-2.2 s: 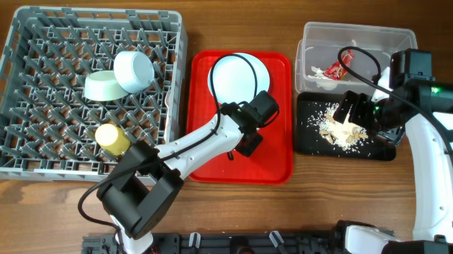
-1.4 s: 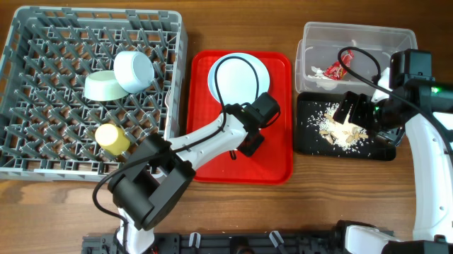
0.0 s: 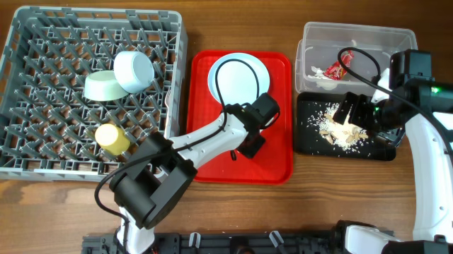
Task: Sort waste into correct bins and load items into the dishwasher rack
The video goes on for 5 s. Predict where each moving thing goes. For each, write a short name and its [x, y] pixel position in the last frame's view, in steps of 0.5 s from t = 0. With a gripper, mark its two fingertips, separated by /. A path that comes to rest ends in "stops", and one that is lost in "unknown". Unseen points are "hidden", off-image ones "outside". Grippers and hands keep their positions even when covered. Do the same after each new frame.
white plastic utensil: [256, 134] [256, 134] [256, 134] [256, 133] [256, 132] [256, 132] [256, 132] [246, 111] [233, 83] [190, 68] [169, 65]
robot's left gripper: [239, 140]/[251, 149] [241, 141]/[250, 148] [242, 141]/[249, 147] [239, 142]/[247, 147] [239, 142]/[247, 148] [240, 147]/[249, 154] [239, 148]/[248, 154] [242, 151]/[243, 151] [231, 119]/[232, 119] [165, 95]/[167, 95] [154, 99]/[169, 100]

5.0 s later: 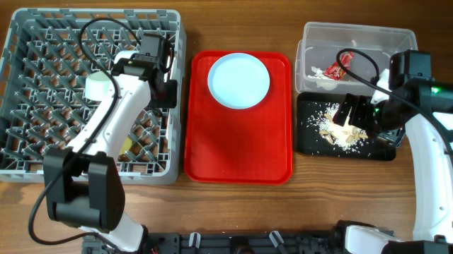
light blue plate: [239, 80] [239, 80] [239, 80] [239, 80] [239, 80] [239, 80] [239, 80] [239, 80] [225, 100] [220, 107] [219, 109]
white plastic utensil: [169, 65] [174, 79] hidden hidden hidden hidden hidden [173, 82] stops
robot's left gripper: [154, 99]/[169, 100] [173, 94]/[187, 95] [192, 111]/[198, 112] [177, 120]/[185, 121] [176, 126]/[184, 127] [176, 124]/[188, 125] [214, 73]/[235, 77] [250, 97]/[269, 106] [243, 123]/[250, 126] [241, 126]/[248, 129] [246, 125]/[246, 125]

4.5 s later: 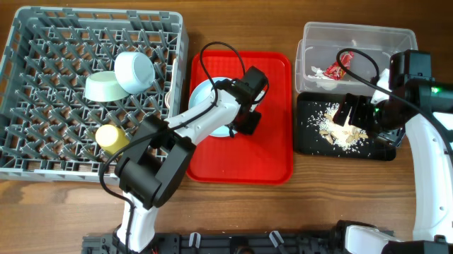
light blue plate: [219, 107] [219, 109] [219, 110] [203, 94] [171, 70] [169, 72] stops
robot's left gripper: [242, 126]/[248, 129] [246, 125]/[246, 125] [248, 121]/[248, 121] [242, 96]/[242, 96] [181, 63]/[181, 63] [173, 61]/[178, 60] [152, 65]/[176, 58] [129, 115]/[163, 102] [139, 122]/[175, 115] [128, 151]/[166, 150] [126, 160]/[165, 159]
robot's right gripper: [335, 119]/[371, 134] [335, 119]/[371, 134] [335, 120]/[371, 133] [335, 120]/[371, 133] [335, 120]/[371, 133] [335, 120]/[371, 133] [335, 118]/[371, 132] [337, 83]/[372, 94] [342, 106]/[382, 114] [344, 138]/[385, 143] [344, 138]/[385, 144]

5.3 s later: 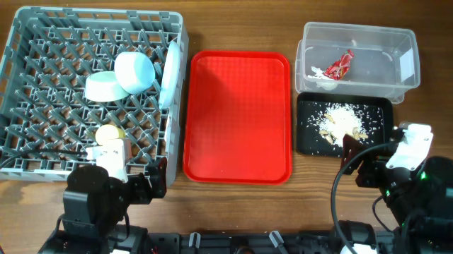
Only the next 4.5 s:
robot's left gripper: [126, 160]/[165, 159] [126, 161]/[165, 160] [126, 161]/[165, 160] [126, 161]/[165, 160] [126, 161]/[165, 160] [123, 161]/[161, 159] [123, 140]/[158, 138] [124, 131]/[160, 134] [126, 133]/[162, 136] [126, 133]/[162, 136]
robot's right gripper: [346, 136]/[388, 140] [329, 133]/[373, 123] [320, 128]/[359, 120] [317, 131]/[354, 127] stops

